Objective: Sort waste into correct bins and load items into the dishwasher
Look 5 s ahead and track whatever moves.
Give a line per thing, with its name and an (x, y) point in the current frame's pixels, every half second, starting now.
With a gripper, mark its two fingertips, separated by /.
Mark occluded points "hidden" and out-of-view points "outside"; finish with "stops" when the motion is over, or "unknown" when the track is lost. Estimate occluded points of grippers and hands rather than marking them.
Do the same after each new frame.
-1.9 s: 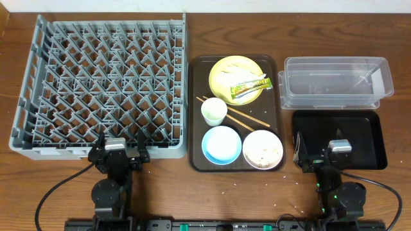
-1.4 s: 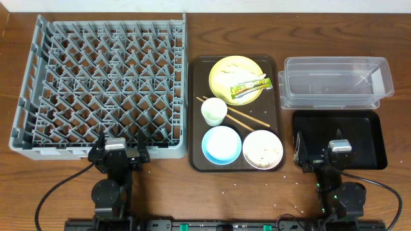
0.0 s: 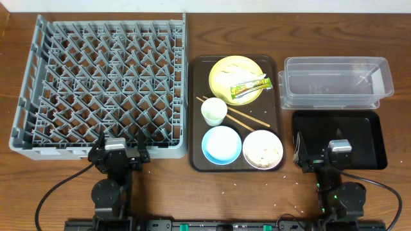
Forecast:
crumpled white napkin: (238, 81) (238, 81) (238, 81) (238, 81) (238, 81) (238, 81) (239, 81) (241, 80) (246, 62) (268, 46) (306, 68)
robot's right gripper: (300, 132)/(336, 130) (319, 122)/(361, 123) (321, 102)/(370, 96) (287, 43)/(324, 26) (242, 50)/(269, 34) (228, 64)/(246, 48) (224, 83)/(237, 69) (233, 81)/(235, 79) (235, 62)/(235, 62) (250, 33)/(250, 33) (332, 53)/(332, 53)

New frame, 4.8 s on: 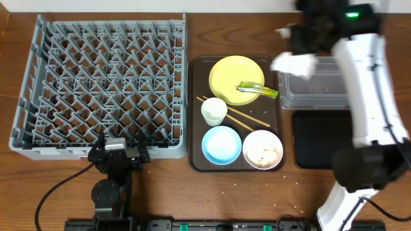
crumpled white napkin: (294, 60) (325, 80) (320, 87) (319, 90) stops
green and yellow snack wrapper: (258, 89) (258, 89) (258, 89) (258, 89) (258, 89) (276, 85) (305, 77) (328, 76) (323, 89) stops
robot's right gripper: (298, 45)/(298, 45) (326, 63)/(330, 64) (303, 53)/(322, 53) (238, 73)/(252, 57) (244, 97)/(253, 84) (249, 92)/(249, 92) (277, 46)/(277, 46) (341, 70)/(341, 70) (332, 57)/(342, 83) (303, 32)/(335, 43) (244, 97)/(270, 92)

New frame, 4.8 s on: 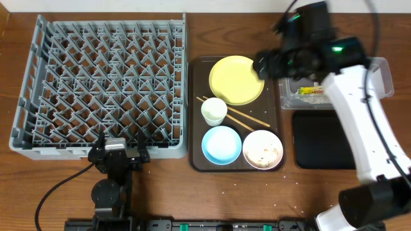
white cup: (214, 112) (214, 112) (214, 112) (216, 112) (219, 107) (237, 77) (242, 62) (236, 59) (232, 58) (241, 53) (222, 67)
robot's left gripper: (104, 134)/(138, 131) (104, 134)/(138, 131) (104, 134)/(138, 131) (104, 134)/(138, 131) (104, 134)/(138, 131) (104, 134)/(138, 131) (104, 134)/(138, 131) (111, 120)/(147, 124) (128, 86)/(161, 99) (167, 65)/(182, 74) (183, 86)/(185, 80)
robot's right gripper: (253, 70)/(283, 68) (226, 90)/(250, 87) (219, 97)/(240, 96) (222, 113)/(232, 113) (227, 114)/(227, 114) (256, 67)/(256, 67) (246, 61)/(246, 61) (241, 55)/(241, 55) (238, 55)/(238, 55) (247, 46)/(247, 46) (217, 65)/(217, 65)

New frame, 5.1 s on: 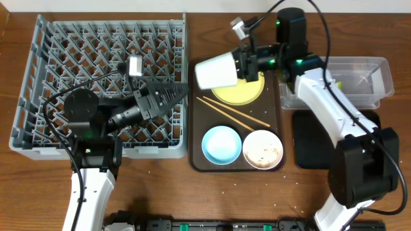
white cup: (216, 71) (208, 77) (198, 84) (192, 87) (191, 86) (191, 85) (171, 76) (122, 65) (125, 76) (140, 104) (145, 113)
robot's left gripper: (185, 90)/(187, 85) (190, 98)/(191, 86) (191, 94)/(190, 82) (190, 93)/(190, 81) (189, 92)/(189, 83) (190, 91)/(189, 84) (168, 82)/(167, 75) (120, 73)/(119, 63) (116, 89)/(128, 75) (126, 112)/(145, 104) (134, 118)/(153, 112)
robot's right gripper: (212, 68)/(212, 68) (201, 73)/(201, 73) (186, 87)/(186, 87) (185, 83)/(185, 83) (183, 83)/(183, 83) (183, 85)/(183, 78) (228, 54)/(230, 47) (228, 52)/(233, 47) (222, 66)/(238, 63) (242, 69)/(270, 66) (256, 54)/(289, 49)

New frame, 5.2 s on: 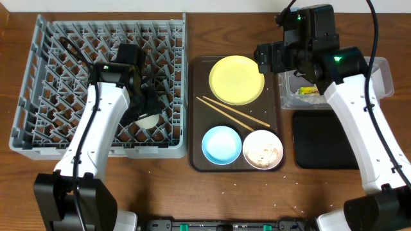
white cup: (146, 116) (155, 124) (164, 132) (166, 134) stops
robot's left gripper: (134, 118)/(154, 112) (152, 122)/(173, 120) (153, 132)/(173, 130) (151, 137)/(177, 134) (147, 126)/(177, 121) (150, 113)/(178, 107) (182, 104)/(207, 103) (152, 99)/(174, 91) (148, 98)/(170, 89) (151, 99)/(173, 90) (153, 95)/(176, 87)
robot's right gripper: (256, 54)/(289, 49) (255, 55)/(288, 49) (254, 56)/(287, 51) (254, 57)/(287, 51) (254, 58)/(287, 52) (256, 89)/(285, 86) (253, 81)/(280, 78) (233, 108)/(251, 104) (223, 128)/(234, 122) (224, 121)/(235, 116) (227, 124)/(237, 120)

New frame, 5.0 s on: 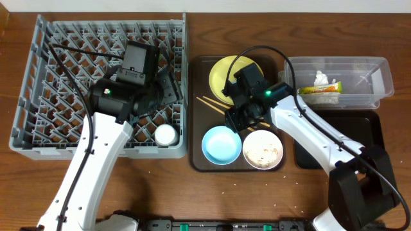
white bowl with food scraps: (263, 150) (263, 150) (263, 150) (263, 150) (263, 150) (265, 150) (267, 151) (268, 151) (269, 151) (269, 147) (264, 133)
robot's left gripper: (153, 95)/(176, 87) (172, 93)/(196, 89) (185, 92)/(207, 90) (161, 87)/(183, 82) (158, 86)/(181, 81) (158, 86)/(181, 81) (158, 86)/(181, 81) (158, 86)/(181, 81) (158, 86)/(181, 81) (158, 86)/(181, 81) (152, 87)/(185, 80)
robot's right gripper: (227, 124)/(237, 120) (244, 78)/(261, 74) (260, 82)/(275, 80) (250, 130)/(263, 134) (246, 134)/(258, 138) (249, 142)/(253, 143) (249, 149)/(249, 149) (244, 150)/(253, 151) (247, 154)/(250, 154) (250, 154)/(250, 154) (247, 131)/(247, 131)

